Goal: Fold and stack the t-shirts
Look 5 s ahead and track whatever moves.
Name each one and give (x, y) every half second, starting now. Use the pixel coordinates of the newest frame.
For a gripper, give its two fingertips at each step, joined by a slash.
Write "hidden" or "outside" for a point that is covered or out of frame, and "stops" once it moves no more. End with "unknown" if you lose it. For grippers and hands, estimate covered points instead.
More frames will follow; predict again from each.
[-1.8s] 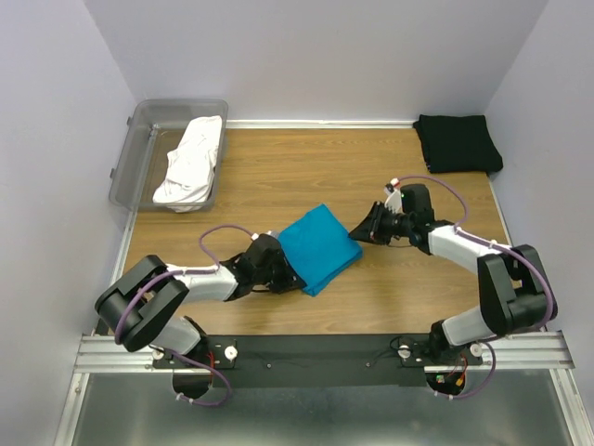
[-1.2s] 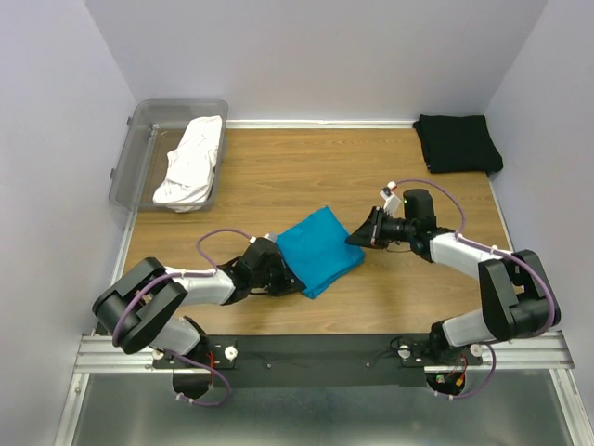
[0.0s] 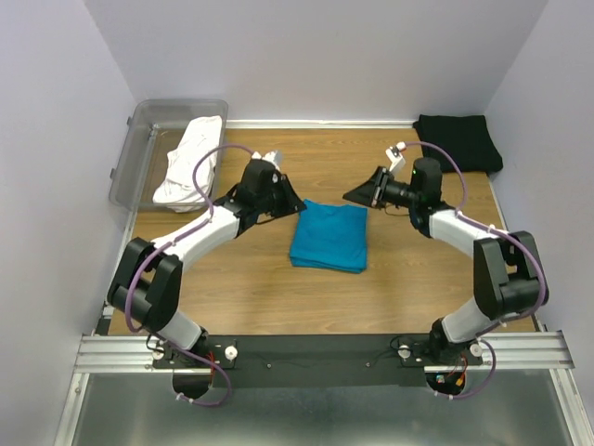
robot's left gripper: (303, 207)/(305, 207) (311, 207)/(311, 207) (307, 203)/(307, 203) (305, 203)/(305, 203) (303, 204)/(303, 204) (303, 204)/(303, 204) (299, 207)/(300, 207) (305, 206)/(308, 206) (304, 250)/(306, 250) (303, 232)/(305, 232) (285, 199)/(300, 197)
robot's right gripper: (344, 197)/(346, 198) (351, 204)/(352, 205) (357, 190)/(359, 191) (332, 204)/(333, 206) (348, 196)/(348, 198) (331, 216)/(333, 218) (337, 209)/(338, 210) (334, 240)/(335, 241) (342, 232)/(344, 233) (325, 266)/(328, 266) (307, 240)/(313, 241)

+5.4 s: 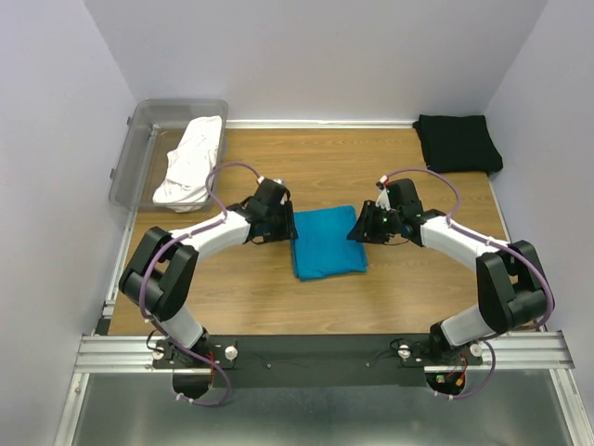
folded blue t-shirt: (328, 242) (327, 238) (325, 231) (325, 231) (325, 231) (325, 231) (324, 231) (324, 230) (327, 231) (334, 225) (346, 203)
robot's left gripper: (284, 237)/(297, 236) (296, 246)/(296, 246) (278, 231)/(294, 230) (338, 240)/(355, 250) (346, 251)/(360, 263) (345, 255)/(357, 268) (349, 259)/(349, 259) (350, 251)/(350, 251) (357, 246)/(357, 246) (362, 239)/(367, 243) (287, 207)/(309, 212)
robot's right gripper: (348, 237)/(356, 239) (357, 251)/(359, 251) (359, 232)/(371, 235) (385, 237)/(408, 249) (392, 239)/(415, 253) (391, 240)/(413, 254) (376, 240)/(392, 256) (360, 225)/(368, 244) (335, 223)/(342, 238) (341, 228)/(341, 228) (354, 198)/(354, 198)

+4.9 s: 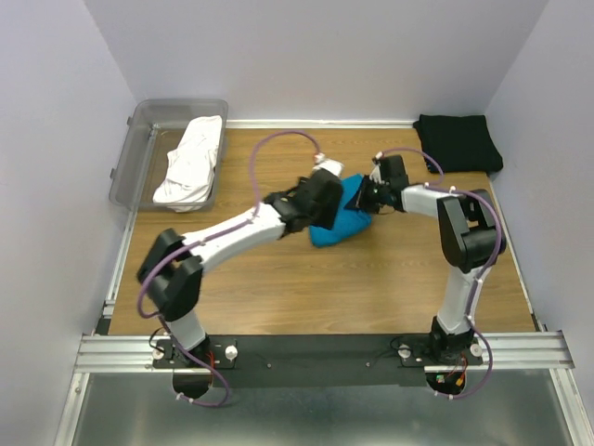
folded blue t-shirt: (340, 211) (371, 170) (397, 157) (419, 150) (429, 145) (438, 138) (443, 136) (450, 138) stops
robot's left gripper: (310, 211)/(331, 219) (241, 226)/(263, 227) (247, 239)/(268, 238) (248, 244)/(269, 243) (248, 249)/(269, 249) (249, 252)/(269, 252) (250, 250)/(270, 250) (251, 249)/(271, 250) (235, 205)/(258, 203) (181, 205)/(204, 192) (164, 225)/(190, 206)
robot's right gripper: (348, 208)/(348, 208) (386, 168)/(386, 168) (417, 144)/(417, 144) (434, 133)/(434, 133) (443, 125)/(443, 125) (452, 116)/(452, 116) (453, 127)/(460, 124) (464, 128)/(486, 117) (480, 95)/(516, 99) (493, 142)/(531, 157) (490, 189)/(525, 207)

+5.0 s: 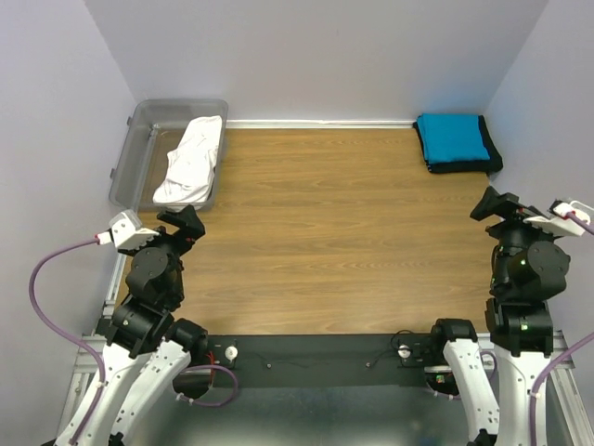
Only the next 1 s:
robot's right gripper: (493, 186)/(529, 204) (478, 196)/(513, 211) (465, 196)/(502, 207)

